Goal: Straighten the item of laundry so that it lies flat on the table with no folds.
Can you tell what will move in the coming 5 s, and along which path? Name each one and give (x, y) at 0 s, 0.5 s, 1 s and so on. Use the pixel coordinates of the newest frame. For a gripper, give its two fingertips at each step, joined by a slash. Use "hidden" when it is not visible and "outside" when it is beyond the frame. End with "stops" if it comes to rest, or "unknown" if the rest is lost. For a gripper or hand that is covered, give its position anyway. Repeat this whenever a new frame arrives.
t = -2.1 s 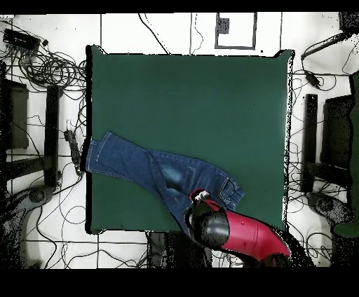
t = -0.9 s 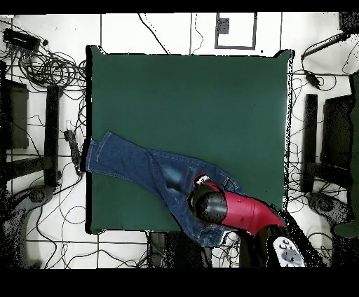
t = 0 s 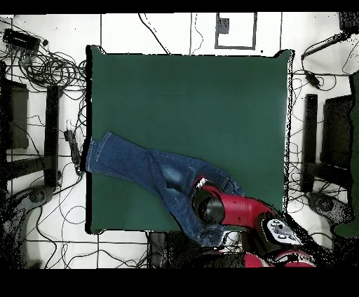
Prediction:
gripper: (210, 184)/(210, 184) (216, 183)/(216, 183) (233, 178)/(233, 178) (241, 168)/(241, 168) (224, 167)/(224, 167) (209, 187)/(209, 187) (204, 207)/(204, 207) (200, 213)/(200, 213) stops

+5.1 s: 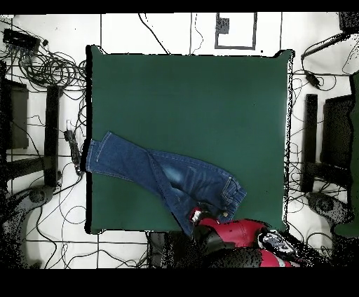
blue jeans: (172, 182) (172, 182) (172, 181) (173, 180) (175, 178) (178, 175) stops
gripper: (203, 211)/(203, 211) (204, 211)/(204, 211) (204, 211)/(204, 211) (207, 209)/(207, 209) (214, 200)/(214, 200) (226, 192)/(226, 192) (235, 183)/(235, 183) (237, 172)/(237, 172) (223, 168)/(223, 168) (206, 175)/(206, 175) (203, 186)/(203, 186)

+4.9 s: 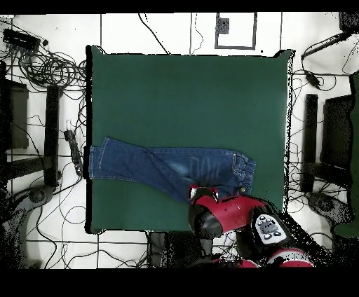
gripper: (202, 184)/(202, 184) (203, 186)/(203, 186) (204, 186)/(204, 186) (205, 185)/(205, 185) (207, 185)/(207, 185) (221, 182)/(221, 182) (232, 177)/(232, 177) (217, 183)/(217, 183) (211, 195)/(211, 195) (213, 200)/(213, 200) (213, 200)/(213, 200)

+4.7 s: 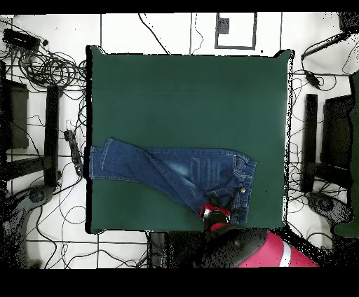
gripper: (213, 200)/(213, 200) (213, 200)/(213, 200) (213, 200)/(213, 200) (217, 202)/(217, 202) (225, 201)/(225, 201) (226, 200)/(226, 200) (228, 200)/(228, 200) (229, 199)/(229, 199) (231, 196)/(231, 196) (239, 191)/(239, 191) (250, 180)/(250, 180)

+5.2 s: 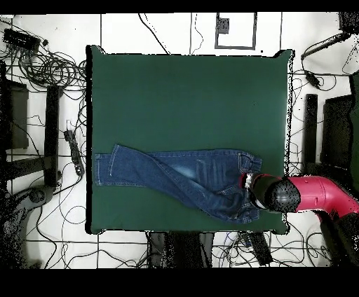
gripper: (251, 178)/(251, 178) (242, 177)/(242, 177) (221, 183)/(221, 183) (210, 199)/(210, 199) (196, 206)/(196, 206) (191, 203)/(191, 203) (185, 203)/(185, 203) (171, 203)/(171, 203) (169, 202)/(169, 202) (169, 201)/(169, 201) (159, 201)/(159, 201)

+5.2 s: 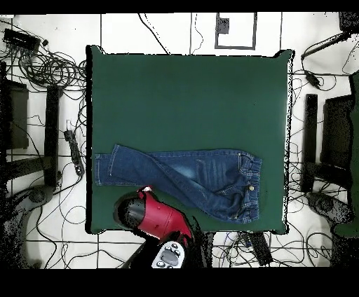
gripper: (158, 198)/(158, 198) (175, 196)/(175, 196) (176, 190)/(176, 190) (177, 183)/(177, 183) (179, 178)/(179, 178) (181, 181)/(181, 181) (180, 181)/(180, 181) (178, 178)/(178, 178) (176, 177)/(176, 177) (173, 171)/(175, 181) (173, 168)/(175, 179)

